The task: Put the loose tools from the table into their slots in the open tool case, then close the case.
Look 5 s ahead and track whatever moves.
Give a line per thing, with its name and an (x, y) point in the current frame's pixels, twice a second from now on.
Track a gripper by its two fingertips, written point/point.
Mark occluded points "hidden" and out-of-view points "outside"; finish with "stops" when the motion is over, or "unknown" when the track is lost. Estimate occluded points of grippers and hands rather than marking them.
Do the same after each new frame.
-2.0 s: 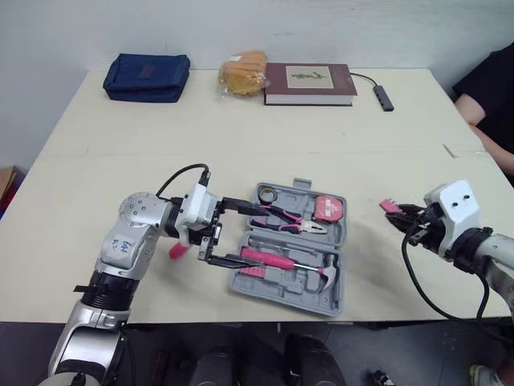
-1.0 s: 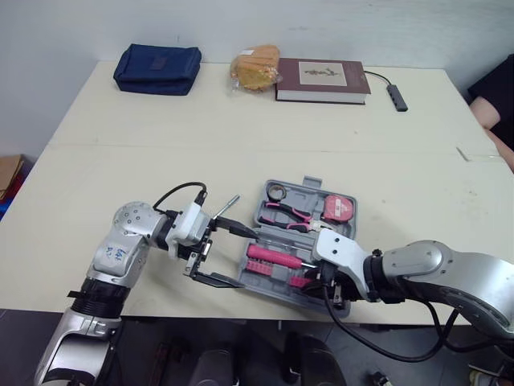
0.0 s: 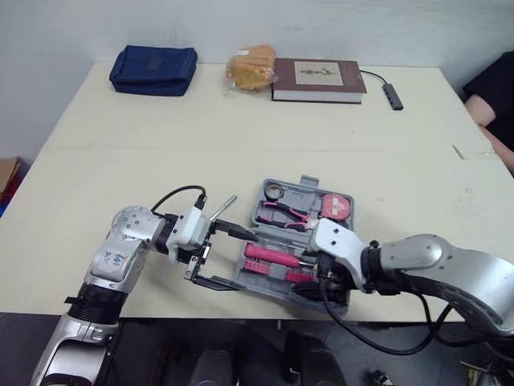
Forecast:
pink-handled screwdriver: (209, 224) (209, 224) (209, 224) (209, 224) (209, 224) (209, 224) (209, 224) (210, 224) (231, 223) (276, 252) (294, 283)
left gripper: (259, 240)/(246, 289) (260, 237)/(247, 286) (261, 235)/(249, 283) (259, 230)/(248, 276) (201, 219)/(204, 257) (108, 207)/(133, 232) (155, 214)/(178, 238) (192, 222)/(208, 239) (221, 224)/(228, 234) (263, 245)/(263, 260) (281, 272)/(279, 287)
right gripper: (294, 286)/(292, 289) (300, 283)/(299, 286) (306, 280)/(305, 283) (324, 265)/(324, 271) outside outside outside (388, 230)/(363, 276) (385, 237)/(360, 283) (393, 248)/(367, 296) (390, 264)/(365, 312)

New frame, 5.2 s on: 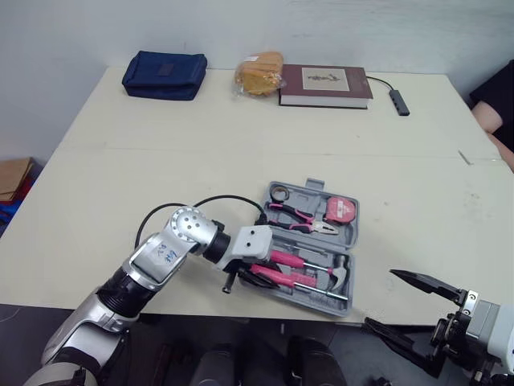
left gripper: (282, 272)/(279, 287) (286, 275)/(284, 286) (290, 278)/(288, 284) (291, 285)/(289, 288) (291, 289)/(289, 292) (295, 283)/(293, 286) (295, 283)/(294, 286) (285, 271)/(283, 274) (269, 243)/(268, 245) (256, 225)/(257, 230) (245, 224)/(248, 234)
right gripper: (390, 270)/(365, 319) (390, 273)/(365, 322) (390, 276)/(365, 324) (389, 281)/(365, 329) (387, 286)/(364, 334) (389, 287)/(366, 335) (391, 286)/(367, 331) (405, 263)/(373, 296) (380, 253)/(365, 268) (356, 252)/(355, 257) (358, 245)/(352, 257)

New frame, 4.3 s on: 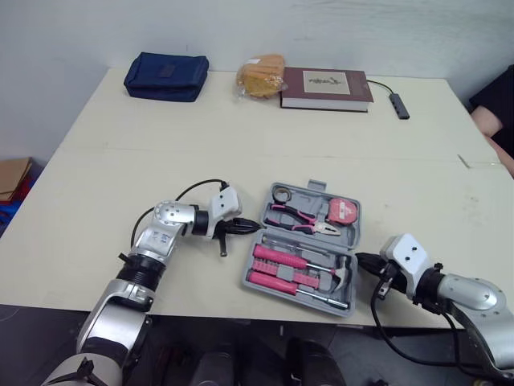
pink bit holder: (306, 280) (305, 280) (304, 281) (305, 280) (308, 280) (307, 279) (305, 278) (304, 272) (306, 261) (305, 257) (301, 261)
pink-handled screwdriver: (296, 290) (296, 292) (296, 293) (298, 293) (300, 293) (299, 292) (297, 291) (295, 284) (297, 271) (296, 268) (292, 271)
grey tool case: (304, 249) (301, 249) (298, 248) (298, 247) (302, 247) (301, 247) (299, 246) (302, 239) (308, 224) (308, 225) (304, 242)
left gripper: (261, 226)/(260, 228) (249, 225)/(251, 232) (238, 223)/(242, 236) (235, 214)/(247, 228) (239, 199)/(260, 212) (249, 206)/(265, 214) (255, 210)/(265, 212) (261, 203)/(266, 202) (266, 189)/(271, 189) (261, 187)/(267, 194) (250, 200)/(256, 217)
right gripper: (356, 254)/(356, 257) (357, 248)/(353, 257) (358, 241)/(350, 257) (357, 232)/(346, 244) (353, 220)/(341, 222) (348, 221)/(338, 222) (343, 221)/(334, 220) (345, 216)/(338, 213) (356, 210)/(350, 207) (362, 215)/(355, 213) (367, 231)/(353, 235)

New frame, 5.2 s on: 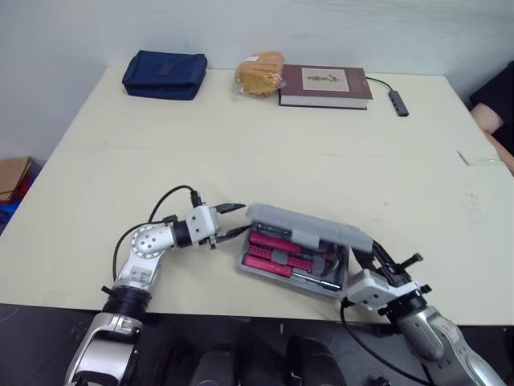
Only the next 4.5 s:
grey tool case: (302, 249) (300, 252) (299, 255) (302, 249) (304, 233) (304, 234) (304, 234) (300, 234) (297, 234) (295, 235)
left gripper: (246, 205)/(251, 226) (250, 200)/(253, 211) (258, 199)/(258, 202) (272, 213)/(271, 216) (262, 217)/(261, 221) (275, 196)/(274, 200) (311, 228)/(310, 231) (318, 232)/(317, 235) (314, 228)/(313, 231) (311, 225)/(309, 228)
right gripper: (369, 238)/(352, 244) (351, 278)/(342, 283) (335, 307)/(333, 310) (332, 284)/(330, 287) (348, 241)/(346, 245) (367, 246)/(366, 249) (337, 252)/(335, 255) (324, 253)/(322, 256) (327, 255)/(325, 259) (332, 259)/(331, 262)

